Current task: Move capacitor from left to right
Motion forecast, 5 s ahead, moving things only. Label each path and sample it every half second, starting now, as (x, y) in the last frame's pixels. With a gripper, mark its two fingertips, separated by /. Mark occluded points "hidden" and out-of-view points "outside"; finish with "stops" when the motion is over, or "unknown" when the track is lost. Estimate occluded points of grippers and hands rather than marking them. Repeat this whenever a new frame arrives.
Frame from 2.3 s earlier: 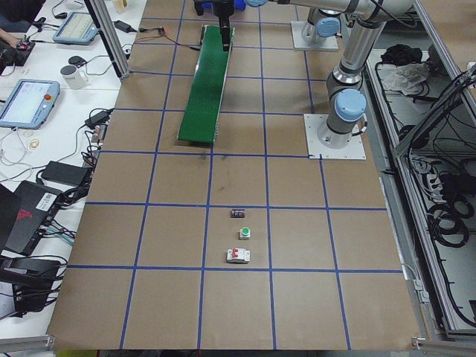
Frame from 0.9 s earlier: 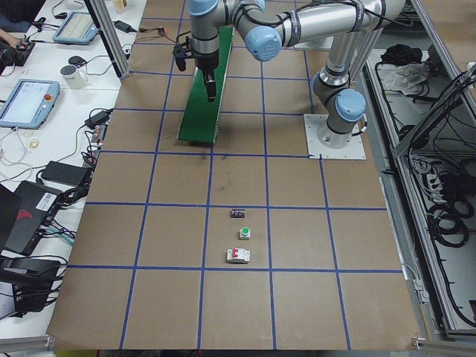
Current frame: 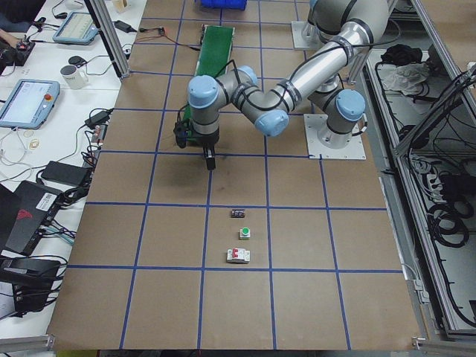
dark cylindrical capacitor: (238, 213) (238, 213) (238, 213) (238, 213) (238, 212) (230, 195) (217, 167) (208, 147) (199, 127) (196, 120) (195, 120)
right gripper: (211, 170)/(211, 165) (221, 192)/(221, 185) (231, 214)/(231, 205) (236, 222)/(236, 213) (235, 218)/(235, 211) (228, 199)/(228, 193) (216, 172)/(216, 166) (207, 151)/(207, 145) (198, 130)/(198, 125) (194, 123)/(195, 118) (194, 123)/(195, 117)

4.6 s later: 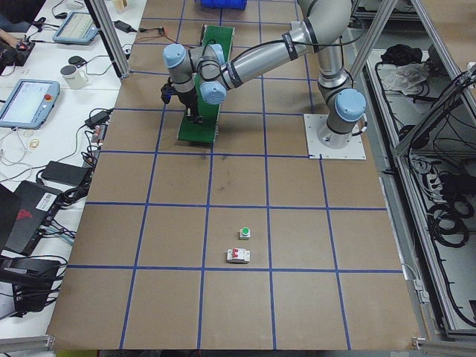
dark cylindrical capacitor: (196, 120) (195, 119) (193, 115) (195, 105) (196, 96) (197, 92) (199, 85) (200, 79) (202, 72) (204, 65) (205, 59)
right gripper: (194, 123)/(195, 118) (194, 123)/(195, 117) (196, 115)/(196, 108) (211, 89)/(212, 83) (225, 65)/(225, 61) (228, 60)/(228, 56) (227, 60)/(227, 56) (226, 59)/(226, 55) (224, 57)/(224, 53) stops
left gripper: outside outside outside outside outside outside (213, 23)/(213, 20) (214, 26)/(214, 23) (214, 31)/(214, 28) (214, 36)/(214, 33) (214, 36)/(214, 33)

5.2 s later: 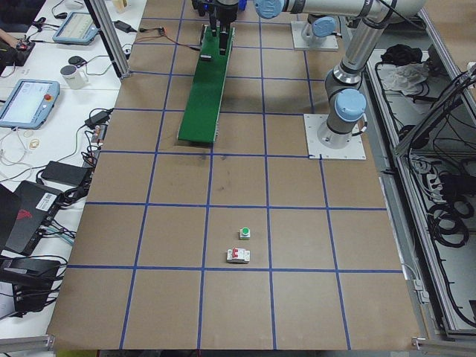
dark cylindrical capacitor: (205, 57) (207, 52) (208, 47) (209, 43) (211, 39) hidden hidden hidden hidden hidden hidden

